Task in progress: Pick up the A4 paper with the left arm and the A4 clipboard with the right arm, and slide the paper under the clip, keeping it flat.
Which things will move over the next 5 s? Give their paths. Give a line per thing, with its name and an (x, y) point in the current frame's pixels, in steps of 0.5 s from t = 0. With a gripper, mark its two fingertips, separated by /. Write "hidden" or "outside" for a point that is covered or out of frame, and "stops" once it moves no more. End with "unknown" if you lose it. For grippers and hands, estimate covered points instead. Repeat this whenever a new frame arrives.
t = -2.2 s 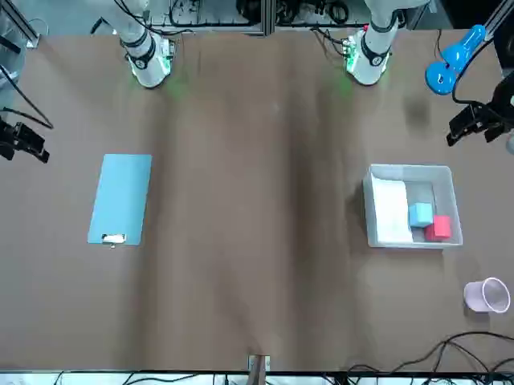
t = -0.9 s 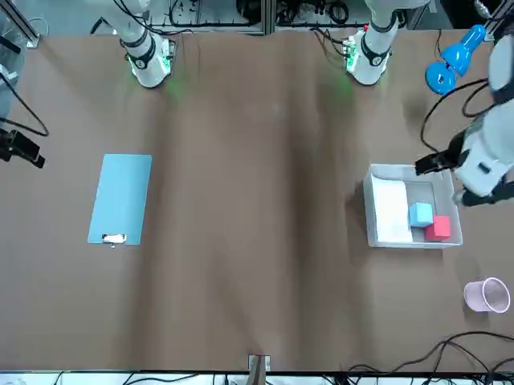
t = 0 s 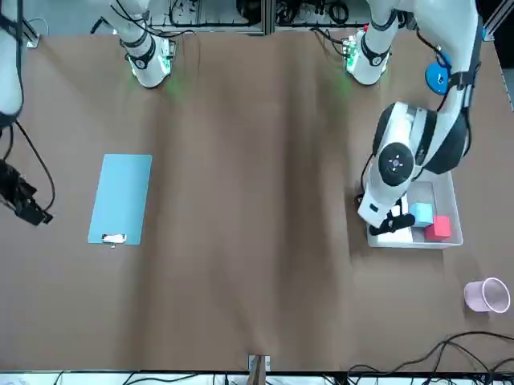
white paper sheet: (390, 209) (390, 209) (390, 209) (392, 210) (395, 209) (401, 207) (408, 200) (407, 191) (394, 189) (390, 191) (386, 193)
left gripper: (52, 217)/(46, 224) (71, 236)/(56, 245) (90, 243)/(81, 252) (103, 242)/(99, 252) (110, 240)/(107, 250) (112, 240)/(109, 250) (115, 240)/(111, 249) (116, 240)/(113, 249) (116, 240)/(114, 248) (118, 241)/(116, 247) (119, 242)/(118, 246)
right gripper: (359, 207)/(374, 207) (359, 210)/(377, 210) (361, 214)/(377, 212) (370, 213)/(379, 212) (381, 207)/(384, 207) (391, 198)/(395, 199) (401, 190)/(404, 190) (404, 188)/(406, 187) (400, 192)/(401, 191) (399, 196)/(401, 194) (398, 199)/(400, 197)

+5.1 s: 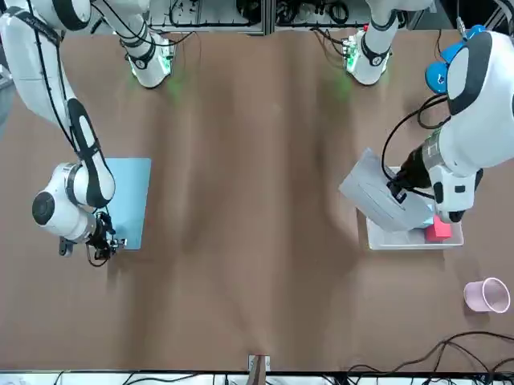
light blue clipboard: (120, 203) (118, 204) (115, 204) (110, 199) (106, 195) (121, 200) (151, 210) (188, 216) (214, 212) (240, 208) (249, 209)
white paper sheet: (385, 193) (391, 196) (396, 197) (397, 198) (399, 198) (401, 199) (404, 200) (410, 202) (402, 200) (394, 198) (388, 198)
left gripper: (120, 242)/(118, 245) (121, 241)/(119, 245) (122, 241)/(120, 244) (123, 240)/(122, 243) (125, 239)/(123, 243) (138, 250)/(136, 253) (162, 265)/(159, 268) (198, 267)/(195, 271) (223, 261)/(220, 264) (247, 255)/(245, 257) (254, 254)/(251, 256)
right gripper: (398, 200)/(400, 198) (405, 202)/(407, 200) (412, 203)/(413, 201) (413, 203)/(415, 201) (415, 203)/(416, 201) (416, 203)/(418, 201) (421, 204)/(422, 202) (431, 207)/(432, 205) (419, 207)/(421, 205) (408, 208)/(409, 205) (401, 207)/(402, 205)

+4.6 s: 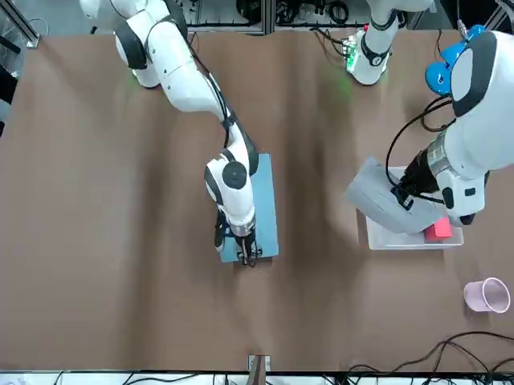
white paper sheet: (392, 198) (387, 198) (383, 199) (381, 199) (380, 199) (378, 199) (375, 201) (364, 203) (343, 207) (312, 201) (285, 189)
left gripper: (252, 253)/(250, 256) (254, 254)/(252, 256) (256, 255)/(254, 257) (253, 263)/(255, 251) (252, 270)/(255, 245) (250, 270)/(254, 245) (250, 265)/(253, 245) (231, 264)/(230, 248) (183, 267)/(175, 254) (121, 241)/(119, 231) (75, 197)/(76, 183)
right gripper: (406, 208)/(407, 205) (400, 207)/(401, 205) (394, 206)/(395, 205) (391, 206)/(393, 205) (391, 206)/(392, 205) (389, 207)/(391, 205) (386, 209)/(388, 207) (377, 212)/(379, 210) (358, 215)/(359, 212) (324, 207)/(325, 205) (290, 193)/(291, 191)

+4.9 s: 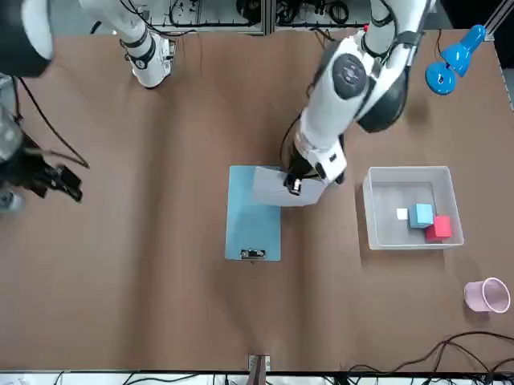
white paper sheet: (289, 188) (269, 193) (260, 195) (258, 202) (261, 215) (266, 228) (252, 236) (251, 228) (251, 220) (249, 211) (250, 206)
left gripper: (80, 200)/(80, 184) (59, 185)/(61, 175) (52, 178)/(54, 170) (57, 175)/(59, 167) (59, 174)/(62, 166) (59, 175)/(61, 167) (55, 175)/(57, 167) stops
right gripper: (294, 194)/(296, 192) (272, 188)/(273, 186) (260, 188)/(261, 186) (256, 189)/(257, 187) (260, 205)/(261, 202) (264, 226)/(265, 224) (249, 225)/(250, 223) (248, 204)/(248, 201) (247, 190)/(247, 187) (245, 179)/(245, 176) (246, 175)/(246, 172)

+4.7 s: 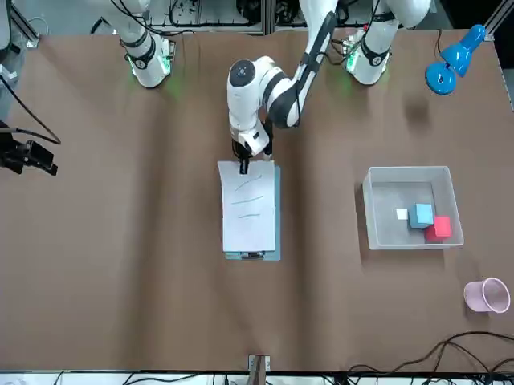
right gripper: (243, 174)/(244, 172) (247, 175)/(247, 173) (251, 176)/(251, 174) (252, 178)/(252, 175) (251, 180)/(251, 177) (251, 181)/(251, 178) (251, 184)/(252, 176) (250, 186)/(252, 170) (259, 188)/(262, 172) (285, 197)/(289, 179) (324, 197)/(331, 181)

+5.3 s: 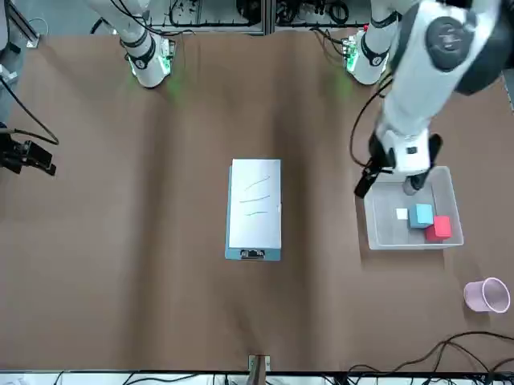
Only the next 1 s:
right gripper: (358, 197)/(365, 181) (391, 178)/(396, 165) (423, 159)/(426, 149)

